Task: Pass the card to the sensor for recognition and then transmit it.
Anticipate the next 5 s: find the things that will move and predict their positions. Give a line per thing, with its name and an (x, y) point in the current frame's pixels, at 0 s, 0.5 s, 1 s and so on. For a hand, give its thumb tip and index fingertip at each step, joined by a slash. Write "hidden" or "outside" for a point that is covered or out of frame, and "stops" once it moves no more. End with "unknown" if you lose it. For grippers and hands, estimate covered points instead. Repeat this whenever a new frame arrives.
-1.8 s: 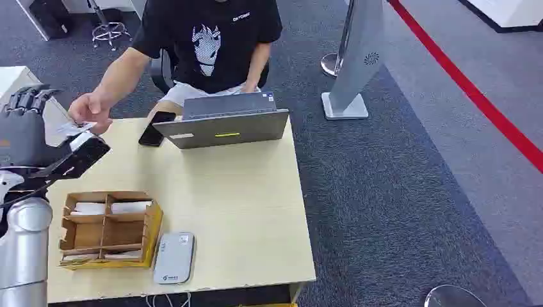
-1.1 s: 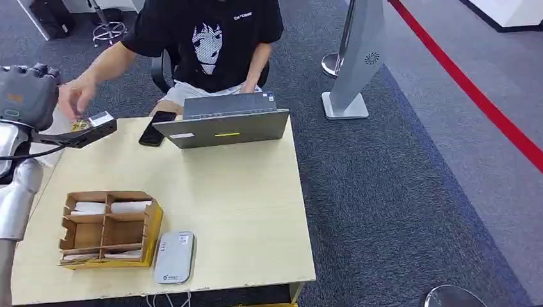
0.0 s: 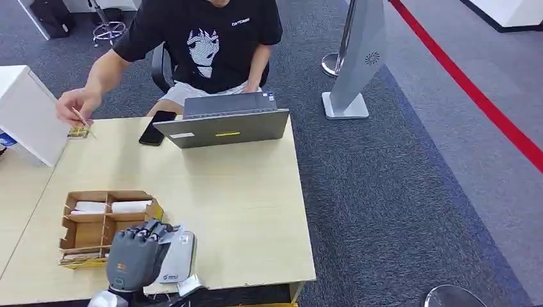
white card: (171, 233) (195, 273) (190, 276) (184, 278) (181, 275) (178, 272) (163, 272) (142, 240) (110, 179) (95, 147) (86, 135)
yellow card packet: (83, 121) (117, 242) (119, 250) (121, 258) stops
grey robot hand: (167, 237)/(172, 228) (194, 276)/(199, 267) (191, 278)/(196, 270) (188, 280)/(192, 272) (182, 278)/(185, 271) (176, 276)/(178, 270) (163, 276)/(166, 268) (141, 245)/(143, 235) (107, 186)/(106, 175) (100, 175)/(96, 152) (109, 217)/(114, 173)
human hand on the left: (83, 119)/(70, 110) (103, 232)/(100, 243) (94, 208)/(89, 220) (86, 183)/(78, 198) (121, 147)/(117, 159) (157, 111)/(155, 121) (144, 136)/(129, 147) (113, 173)/(79, 186) (110, 169)/(80, 171) (112, 146)/(88, 141) (106, 119)/(79, 123)

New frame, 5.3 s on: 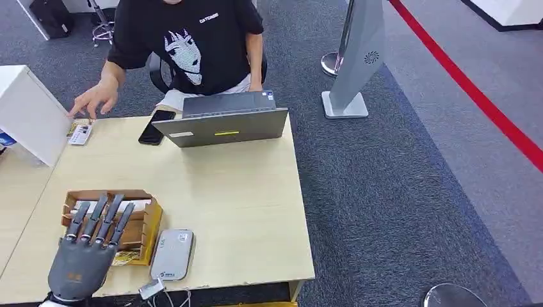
yellow card packet: (121, 258) (121, 258) (121, 258) (121, 258) (121, 258) (121, 258) (121, 258) (110, 250) (80, 232) (51, 213) (40, 194)
grey robot hand: (115, 248)/(132, 204) (123, 257)/(138, 216) (132, 267)/(144, 227) (136, 275)/(145, 237) (121, 277)/(124, 236) (114, 274)/(112, 232) (118, 272)/(116, 230) (109, 266)/(109, 228) (84, 251)/(86, 223) (59, 235)/(63, 219) (43, 219)/(50, 207)
human hand on the left: (102, 113)/(70, 116) (138, 152)/(112, 162) (174, 190)/(155, 208) (203, 221)/(190, 244) (188, 192)/(180, 208) (138, 144)/(134, 150) (98, 139)/(91, 140) (90, 143)/(86, 148) (75, 155)/(78, 168) (59, 167)/(71, 188) (42, 167)/(46, 191)
human hand on the right: (249, 91)/(254, 97) (255, 93)/(261, 100) (261, 95)/(268, 103) (266, 97)/(275, 106) (264, 93)/(272, 103) (255, 88)/(261, 97) (250, 88)/(256, 95) (249, 88)/(255, 95) (251, 88)/(257, 95) stops

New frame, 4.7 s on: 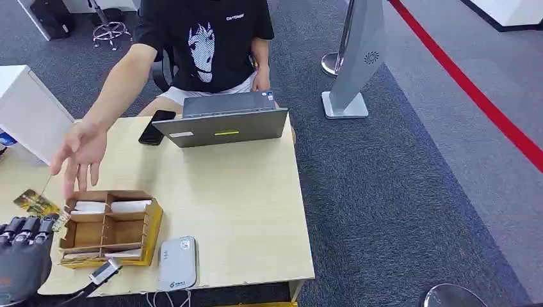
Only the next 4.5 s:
white card: (81, 134) hidden hidden (81, 134) (82, 134) (91, 138) (101, 141) (106, 143) stops
yellow card packet: (39, 205) (40, 187) (46, 176) (68, 128) (78, 125) stops
grey robot hand: (48, 229)/(54, 217) (40, 212)/(48, 201) (51, 208)/(53, 189) (59, 215)/(48, 181) (16, 253)/(0, 233) outside outside outside outside outside
human hand on the left: (53, 172)/(68, 196) (36, 163)/(31, 187) (37, 109)/(37, 161) (91, 100)/(74, 118) (86, 107)/(73, 117) (101, 111)/(90, 117) (116, 115)/(107, 117) (126, 117)/(117, 117) outside outside
human hand on the right: (254, 88)/(259, 95) (254, 88)/(259, 95) (254, 88)/(259, 95) (255, 86)/(260, 92) (248, 86)/(255, 92) (250, 88)/(257, 94) (252, 91)/(259, 96) (249, 93)/(255, 98) (236, 96)/(242, 101) (223, 98)/(229, 103)

